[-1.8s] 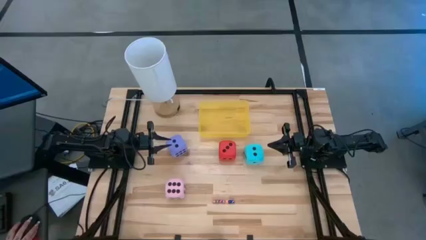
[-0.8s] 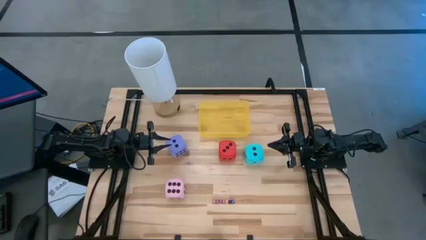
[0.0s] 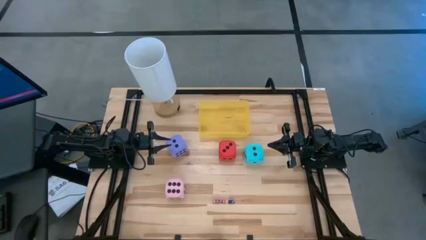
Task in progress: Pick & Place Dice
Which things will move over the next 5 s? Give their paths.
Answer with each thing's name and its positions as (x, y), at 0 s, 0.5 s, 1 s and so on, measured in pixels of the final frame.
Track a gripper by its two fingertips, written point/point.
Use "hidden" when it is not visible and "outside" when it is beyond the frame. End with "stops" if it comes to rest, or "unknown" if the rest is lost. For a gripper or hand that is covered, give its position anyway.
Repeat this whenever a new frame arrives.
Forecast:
robot's right gripper: (268, 145)/(268, 145) (268, 145)/(268, 145) (268, 145)/(268, 145) (268, 145)/(268, 145) (268, 145)/(268, 144) (268, 144)/(268, 144) (268, 144)/(268, 144) (268, 144)/(268, 144) (269, 143)/(269, 142) (269, 134)/(269, 134) (271, 128)/(271, 128)

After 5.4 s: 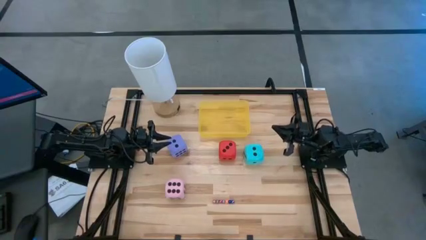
robot's left gripper: (172, 138)/(172, 142) (172, 138)/(172, 142) (167, 131)/(167, 135) (184, 130)/(184, 131) (188, 133)/(188, 133) (182, 136)/(182, 136) (174, 140)/(174, 140) (173, 139)/(174, 140) (171, 136)/(176, 143) (169, 135)/(178, 147) (169, 134)/(178, 148)

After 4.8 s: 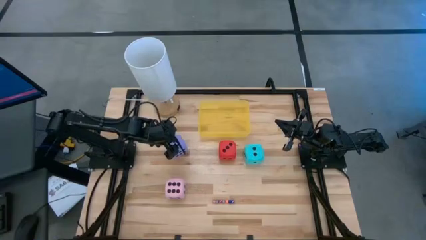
large purple die: (176, 146) (176, 146) (176, 146) (177, 146) (177, 146) (179, 145) (184, 146) (186, 149) (186, 149) (187, 151) (185, 154)
robot's left gripper: (169, 134)/(178, 148) (169, 134)/(178, 148) (169, 138)/(178, 151) (170, 138)/(179, 152) (170, 138)/(179, 152) (171, 136)/(180, 150) (180, 139)/(186, 148) (185, 142)/(189, 148) (185, 141)/(190, 150) (186, 146)/(189, 158) (189, 144)/(191, 158)

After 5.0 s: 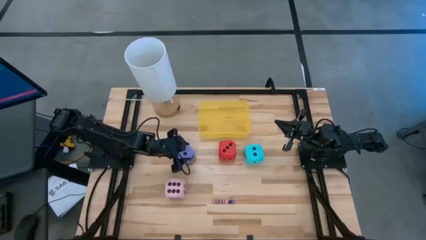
robot's left gripper: (189, 144)/(191, 158) (192, 143)/(193, 158) (194, 146)/(193, 161) (191, 145)/(191, 159) (190, 147)/(190, 158) (192, 146)/(192, 157) (191, 142)/(193, 151) (178, 141)/(184, 152) (176, 142)/(184, 153) (179, 144)/(188, 154) (180, 143)/(187, 155)

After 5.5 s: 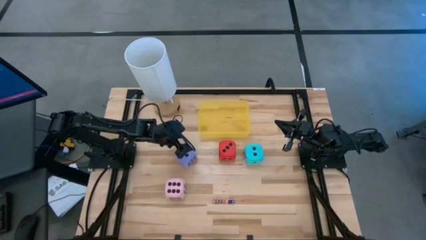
robot's left gripper: (183, 137)/(192, 148) (183, 133)/(193, 143) (186, 131)/(196, 143) (185, 137)/(195, 147) (190, 142)/(200, 153) (197, 142)/(207, 155) (181, 141)/(193, 152) (180, 141)/(192, 152) (190, 142)/(202, 151) (190, 141)/(202, 151) (185, 141)/(197, 152)

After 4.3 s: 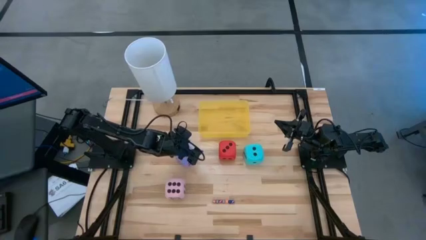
large purple die: (186, 155) (186, 155) (186, 155) (186, 155) (186, 155) (186, 156) (185, 156) (185, 156) (186, 156) (189, 154) (193, 145)
robot's left gripper: (190, 141)/(202, 151) (187, 141)/(199, 151) (180, 142)/(192, 153) (180, 142)/(192, 153) (181, 144)/(192, 155) (182, 147)/(193, 159) (181, 147)/(191, 159) (179, 146)/(187, 160) (183, 146)/(191, 160) (186, 146)/(194, 158) (189, 137)/(198, 148)

